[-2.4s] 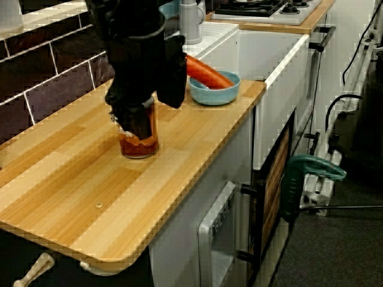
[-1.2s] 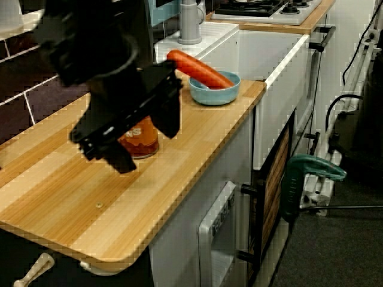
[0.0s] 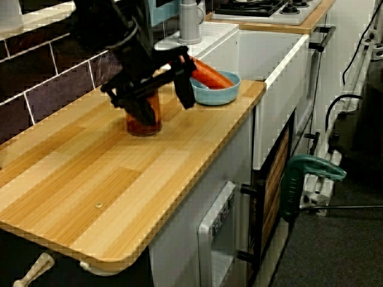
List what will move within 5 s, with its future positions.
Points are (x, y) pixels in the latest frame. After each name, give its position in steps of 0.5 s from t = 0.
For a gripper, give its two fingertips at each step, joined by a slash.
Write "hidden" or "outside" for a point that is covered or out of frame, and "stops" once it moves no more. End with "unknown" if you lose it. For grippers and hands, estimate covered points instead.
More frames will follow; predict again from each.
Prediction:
orange can of beans: (143, 106) (143, 103) (143, 99) (145, 96) (150, 94) (155, 92) (158, 90) (161, 88) (163, 86) stops
black robot gripper: (150, 124)/(189, 108) (140, 111)/(180, 94) (130, 97)/(171, 80) (129, 98)/(170, 82) (135, 108)/(174, 93) (141, 118)/(179, 105) (156, 112)/(192, 97) (174, 102)/(208, 85) (193, 91)/(224, 73) (200, 82)/(226, 65) (201, 74)/(221, 59)

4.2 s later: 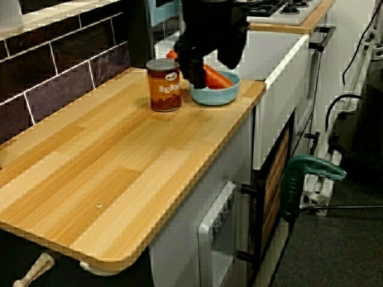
red toy sausage: (200, 71) (200, 71) (200, 71) (200, 71) (200, 71) (200, 71) (196, 63) (190, 53) (184, 44) (152, 50) (126, 77)
black robot gripper: (200, 87)/(230, 68) (201, 79)/(224, 62) (202, 70)/(218, 56) (203, 68)/(216, 55) (203, 70)/(216, 56) (199, 84)/(212, 70) (195, 80)/(206, 67) (190, 71)/(201, 59) (186, 63)/(196, 51) (156, 71)/(169, 57) (130, 98)/(146, 82)

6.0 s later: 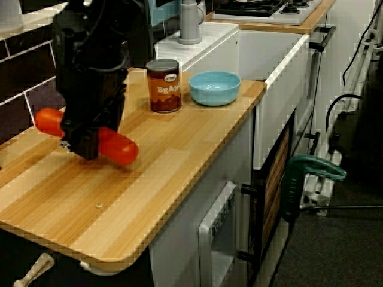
orange can of beans: (164, 85) (164, 85) (164, 85) (164, 85) (164, 85) (164, 85) (164, 85) (169, 82) (177, 76) (183, 71) (184, 71)
red toy sausage: (86, 136) (94, 137) (102, 138) (108, 139) stops
black robot gripper: (88, 158)/(108, 136) (97, 141)/(121, 118) (105, 123)/(134, 99) (114, 110)/(147, 86) (123, 111)/(164, 95) (130, 110)/(169, 97) (136, 110)/(174, 99) (146, 102)/(183, 92) (159, 89)/(195, 79) (169, 80)/(205, 69) (171, 83)/(207, 71)

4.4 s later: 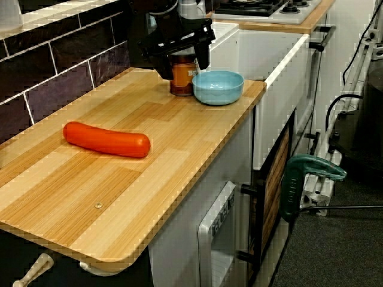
light blue bowl: (218, 87) (218, 87) (218, 87) (218, 87) (218, 87) (217, 72) (215, 57) (191, 32) (151, 0) (157, 24) (162, 48)
black robot gripper: (169, 80)/(204, 69) (171, 83)/(206, 70) (174, 88)/(209, 74) (181, 95)/(214, 82) (188, 103)/(218, 89) (189, 90)/(209, 79) (189, 77)/(200, 69) (164, 51)/(172, 45) (121, 19)/(131, 12) (128, 44)/(138, 37) (135, 70)/(145, 63)

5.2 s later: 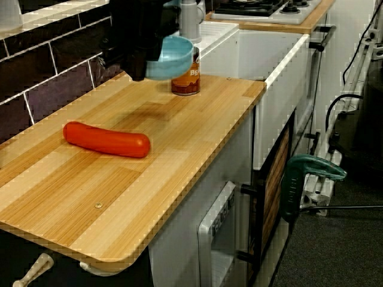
red toy sausage: (107, 140) (107, 140) (107, 140) (107, 140) (107, 140) (107, 140) (107, 140) (109, 139) (112, 139) (119, 134) (139, 114)
light blue bowl: (164, 57) (164, 78) (162, 95) (160, 109) stops
black robot gripper: (138, 80)/(147, 73) (138, 97)/(148, 90) (136, 111)/(150, 102) (131, 122)/(151, 109) (118, 120)/(147, 99) (109, 127)/(137, 105) (99, 135)/(127, 112) (100, 142)/(125, 120) (108, 149)/(129, 130) (118, 151)/(136, 133) (138, 131)/(155, 113)

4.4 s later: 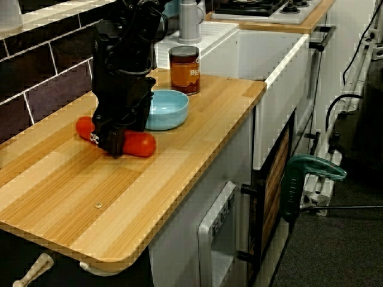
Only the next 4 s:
red toy sausage: (115, 138) (135, 118) (155, 98) (171, 82) (167, 87) (163, 92) (159, 97) stops
black robot gripper: (114, 155)/(132, 137) (134, 135)/(151, 117) (154, 114)/(169, 98) (170, 99)/(184, 83) (166, 105)/(183, 86) (161, 110)/(182, 90) (157, 115)/(181, 94) (156, 105)/(181, 83) (155, 94)/(182, 71)

